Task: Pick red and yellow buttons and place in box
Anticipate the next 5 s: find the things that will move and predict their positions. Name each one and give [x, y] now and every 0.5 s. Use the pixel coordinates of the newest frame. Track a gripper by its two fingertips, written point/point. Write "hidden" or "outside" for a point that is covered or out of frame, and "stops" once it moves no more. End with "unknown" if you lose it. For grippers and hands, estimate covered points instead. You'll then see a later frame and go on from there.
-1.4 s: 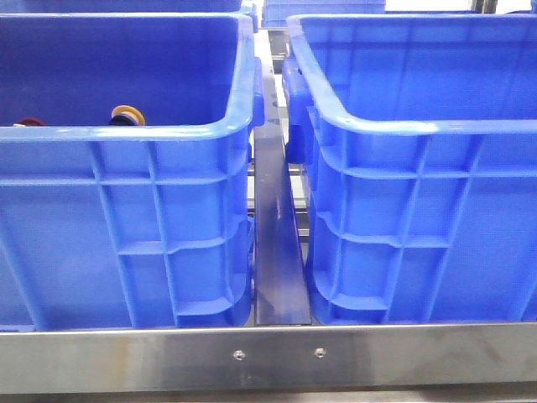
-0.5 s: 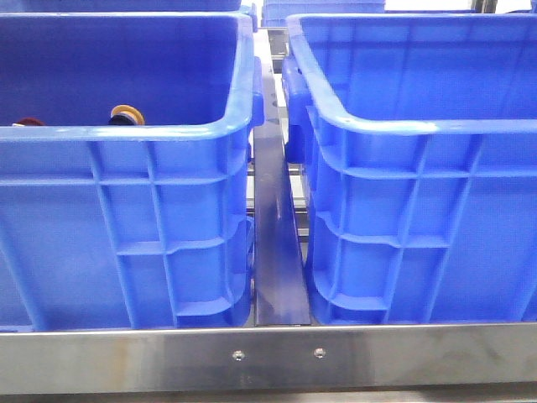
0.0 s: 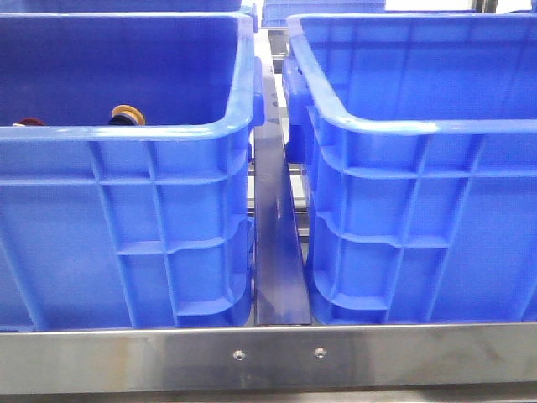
red mushroom push button: [25, 133] [25, 133] [25, 133] hidden [40, 126] [16, 70] [115, 30] [222, 3] [236, 6] stops
left gripper: outside outside outside [3, 153]/[43, 147] [17, 151]/[42, 146] [4, 104]/[19, 93] [100, 57]/[121, 45] [205, 23]/[230, 9] [219, 30]/[246, 13] stops

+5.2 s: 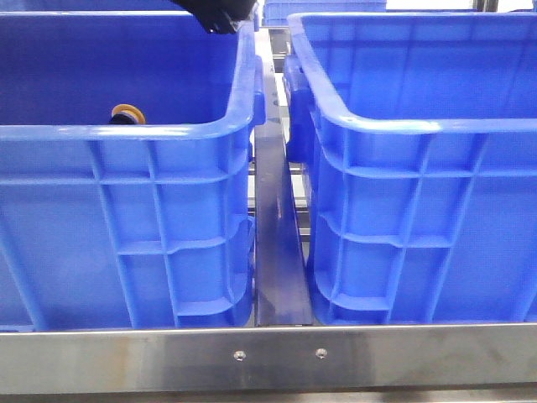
red mushroom push button: [238, 8] [239, 8] [241, 8] [254, 14] [317, 45] [380, 77] [430, 104] [429, 111] [431, 116] stops
left gripper: [221, 34]/[249, 15] [207, 28]/[258, 15] [194, 22]/[267, 15] [183, 18]/[274, 15] [183, 18]/[274, 15] [183, 18]/[275, 16] [183, 18]/[275, 16] [183, 18]/[275, 16] [172, 15]/[264, 12] [145, 10]/[236, 3] [117, 59]/[203, 52]
right gripper: outside outside outside outside outside outside [412, 91]/[444, 89] [409, 101]/[443, 98] [416, 77]/[464, 75] [441, 13]/[490, 14] outside

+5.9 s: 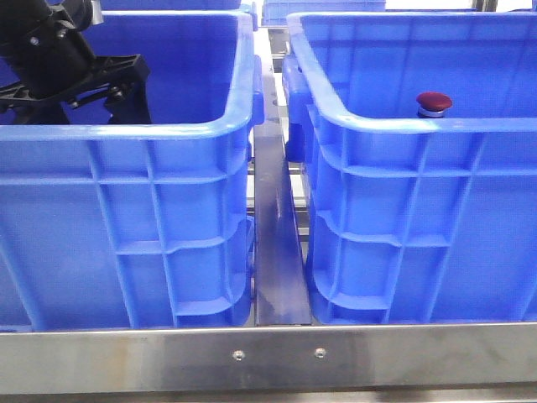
yellow mushroom push button: hidden [125, 117] [149, 37] [253, 8] [290, 11] [292, 12] [350, 14] [477, 18] hidden hidden [525, 113]
left gripper: [67, 148]/[143, 141] [94, 142]/[131, 134] [126, 79]/[154, 57] [236, 39]/[268, 13] [272, 44]/[314, 16] [274, 47]/[316, 16] [240, 31]/[317, 13] [237, 34]/[316, 15] [237, 33]/[317, 14] [238, 31]/[318, 11] [240, 28]/[319, 9]
right gripper: outside outside outside outside outside outside outside [474, 0]/[507, 2] outside outside [501, 96]/[535, 94]

